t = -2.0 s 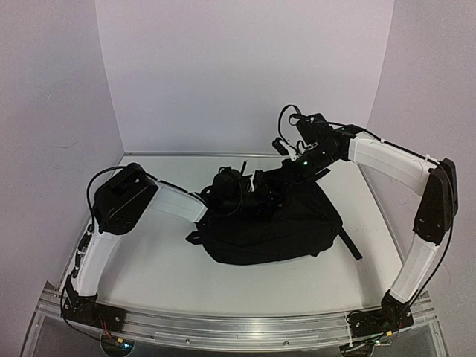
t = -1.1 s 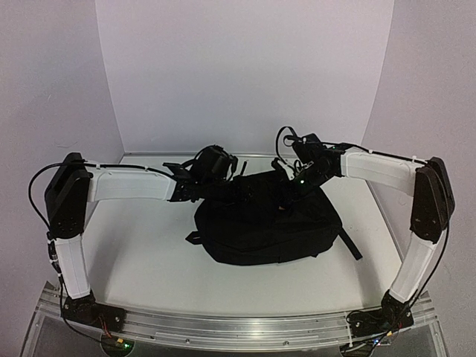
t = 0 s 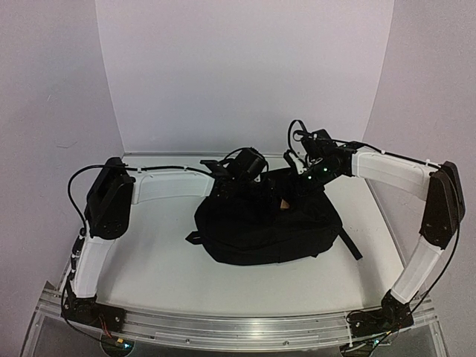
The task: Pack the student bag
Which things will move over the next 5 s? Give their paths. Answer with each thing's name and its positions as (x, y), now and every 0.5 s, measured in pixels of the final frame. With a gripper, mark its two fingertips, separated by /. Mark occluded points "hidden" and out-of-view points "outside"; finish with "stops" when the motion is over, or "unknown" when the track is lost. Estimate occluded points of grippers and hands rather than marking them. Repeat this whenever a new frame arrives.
black backpack: (268, 219) (268, 219) (268, 219) (268, 219) (268, 219) (267, 220) (263, 223) (259, 225) (260, 224) stops
robot's left gripper: (257, 198)/(276, 197) (258, 199)/(278, 200) (257, 202)/(257, 202) (256, 198)/(269, 199) (274, 219)/(289, 223) (270, 221)/(271, 221) (264, 225)/(266, 226) (249, 211)/(266, 225) (236, 195)/(255, 198) (254, 203)/(275, 206) (254, 208)/(274, 209)
robot's right gripper: (289, 194)/(289, 194) (289, 194)/(289, 194) (284, 196)/(284, 196) (284, 199)/(284, 199) (286, 198)/(286, 198) (282, 200)/(282, 200) (277, 205)/(277, 205) (276, 209)/(276, 209) (278, 207)/(278, 207) (282, 204)/(282, 204) (285, 202)/(285, 202)

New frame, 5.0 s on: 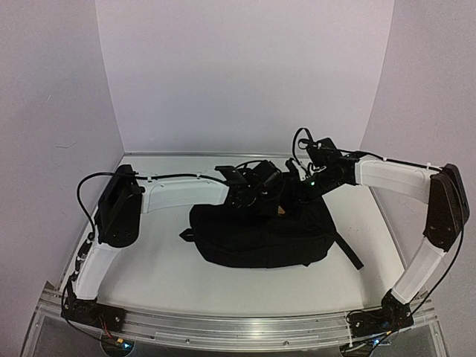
black backpack: (263, 222) (263, 222) (258, 225) (252, 228) (250, 226) (251, 222) (251, 222) (246, 221) (240, 220) stops
robot's left gripper: (254, 208)/(274, 209) (256, 207)/(269, 209) (259, 199)/(259, 199) (247, 195)/(248, 195) (250, 187)/(251, 187) (211, 179)/(236, 173) (202, 241)/(231, 230) (206, 241)/(229, 226) (210, 191)/(228, 177) (193, 169)/(215, 158) (186, 216)/(206, 203)
robot's right gripper: (285, 202)/(285, 202) (286, 202)/(286, 202) (282, 200)/(282, 200) (264, 205)/(264, 205) (246, 201)/(256, 202) (279, 160)/(297, 163) (270, 183)/(288, 185) (274, 190)/(290, 193) (265, 220)/(279, 221) (280, 196)/(294, 200) (277, 215)/(289, 221)

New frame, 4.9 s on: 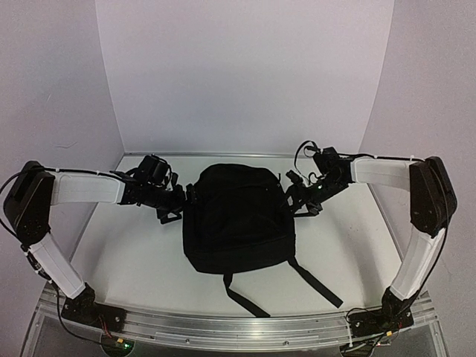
robot's left gripper: (181, 216)/(203, 203) (202, 198)/(222, 188) (211, 164)/(232, 165) (260, 207)/(269, 214) (266, 211)/(273, 218) (265, 215)/(269, 218) (263, 211)/(263, 211) (235, 191)/(235, 191) (216, 186)/(216, 186) (225, 183)/(225, 183) (227, 186)/(227, 186)
robot's right gripper: (277, 210)/(290, 215) (260, 244)/(272, 247) (289, 218)/(299, 223) (284, 219)/(294, 225) (281, 217)/(290, 224) (280, 217)/(289, 224) (280, 219)/(285, 223) (285, 219)/(285, 219) (294, 217)/(296, 217) (285, 177)/(296, 175) (252, 200)/(264, 193)

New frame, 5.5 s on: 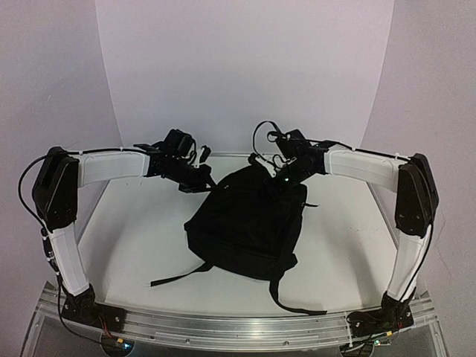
black backpack: (248, 222) (255, 222) (263, 218) (265, 217) (262, 231) (262, 232) (262, 232) (262, 228) (251, 214) (251, 214) (242, 211)
robot's left gripper: (214, 188)/(214, 188) (210, 188)/(215, 186) (212, 215)/(230, 211) (218, 229)/(234, 221) (187, 158)/(199, 148) (200, 220)/(220, 215) (206, 257)/(228, 255) (200, 227)/(218, 219) (184, 191)/(201, 182) (205, 222)/(217, 216) (189, 185)/(195, 180)
robot's right gripper: (262, 195)/(262, 195) (267, 197)/(267, 197) (279, 192)/(279, 192) (279, 195)/(280, 195) (264, 209)/(275, 204) (289, 196)/(304, 190) (290, 208)/(302, 202) (293, 224)/(302, 222) (290, 210)/(302, 209) (288, 222)/(296, 223) (270, 236)/(277, 236)

